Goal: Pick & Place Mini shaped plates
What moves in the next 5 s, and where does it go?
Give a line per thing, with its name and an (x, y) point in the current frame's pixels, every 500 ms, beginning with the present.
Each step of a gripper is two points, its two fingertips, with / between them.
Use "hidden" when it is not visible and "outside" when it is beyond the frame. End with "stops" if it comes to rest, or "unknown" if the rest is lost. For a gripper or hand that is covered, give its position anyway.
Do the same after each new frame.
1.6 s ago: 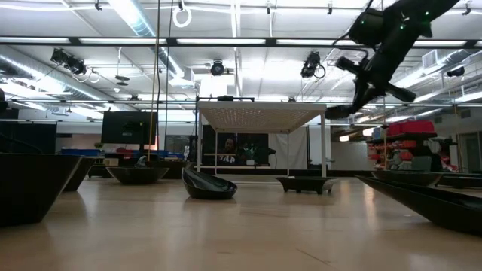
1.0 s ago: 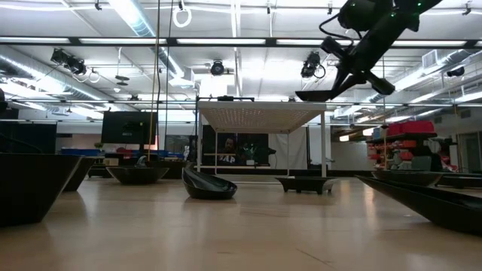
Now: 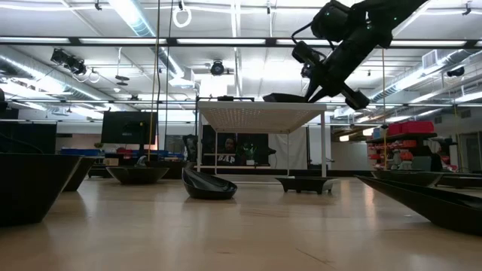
robot's right gripper: (300, 108)/(300, 108) (298, 108)/(301, 110) (296, 106)/(303, 112) (302, 100)/(311, 108) (320, 84)/(327, 92) (332, 78)/(339, 87) (373, 107)/(381, 113) (417, 137)/(425, 142) (422, 156)/(431, 161) (411, 168)/(420, 173) (411, 178)/(419, 182)

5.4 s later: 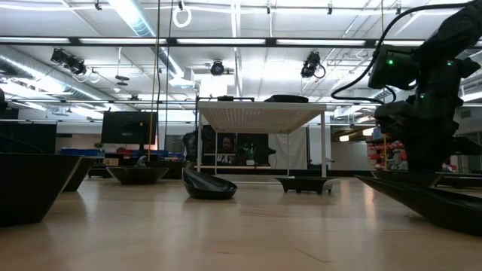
black oval mini dish: (407, 179) (407, 179) (392, 163) (380, 130) (355, 76) (323, 57) (297, 70) (287, 90) (283, 92) (283, 96) (284, 98)
robot's right gripper: (413, 179)/(419, 182) (415, 179)/(415, 179) (401, 158)/(401, 158) (392, 129)/(392, 129) (367, 83)/(367, 83) (332, 65)/(333, 66) (307, 74)/(307, 75) (299, 95)/(300, 95) (296, 94)/(296, 94) (295, 94)/(298, 96) (299, 92)/(305, 98)

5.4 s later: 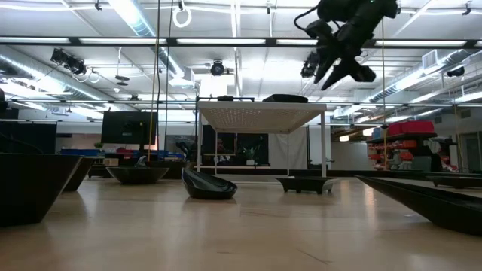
robot's right gripper: (315, 84)/(321, 90) (349, 104)/(357, 108) (380, 115)/(385, 118) (397, 114)/(395, 117) (414, 121)/(409, 124) (444, 139)/(435, 143) (436, 149)/(428, 153) (442, 156)/(433, 160) (446, 168)/(437, 171) (449, 176)/(439, 179) (451, 177)/(442, 181)

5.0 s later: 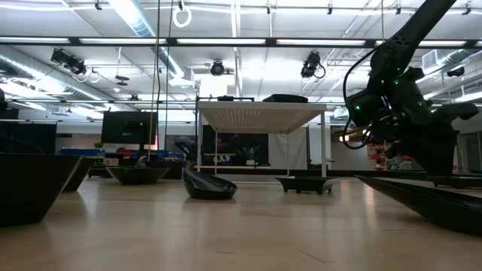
black footed rectangular mini plate: (456, 181) (457, 181) (458, 179) (430, 165) (399, 140) (363, 102) (322, 69) (272, 55) (249, 54) (231, 60) (225, 80)
robot's right gripper: (451, 177)/(442, 181) (447, 179)/(446, 179) (453, 176)/(453, 176) (417, 156)/(417, 156) (396, 135)/(396, 135) (364, 95)/(364, 95) (327, 65)/(327, 65) (281, 53)/(281, 53) (257, 54)/(257, 54) (241, 51)/(241, 51) (236, 79)/(236, 79)

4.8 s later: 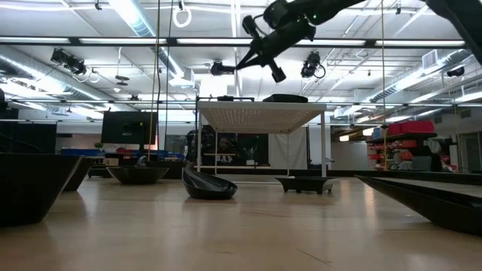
black footed rectangular mini plate: (224, 70) (228, 94) hidden hidden hidden hidden hidden hidden hidden hidden hidden
robot's right gripper: (236, 67)/(236, 67) (239, 92)/(239, 92) (247, 101)/(247, 101) (247, 102)/(247, 102) (248, 103)/(248, 103) (248, 107)/(248, 107) (247, 109)/(247, 109) (244, 106)/(247, 109) (245, 92)/(247, 95) (245, 76)/(247, 79) (243, 72)/(245, 75)

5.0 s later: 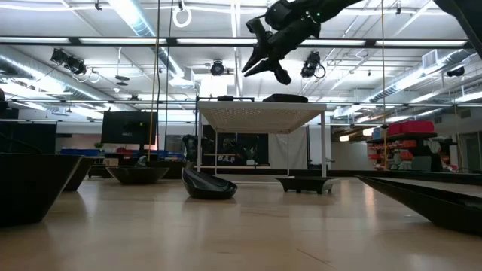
robot's right gripper: (243, 72)/(245, 75) (240, 62)/(242, 66) (243, 59)/(244, 63) (261, 67)/(262, 71) (311, 69)/(310, 74) (368, 60)/(363, 65) (416, 49)/(407, 52) outside outside outside outside

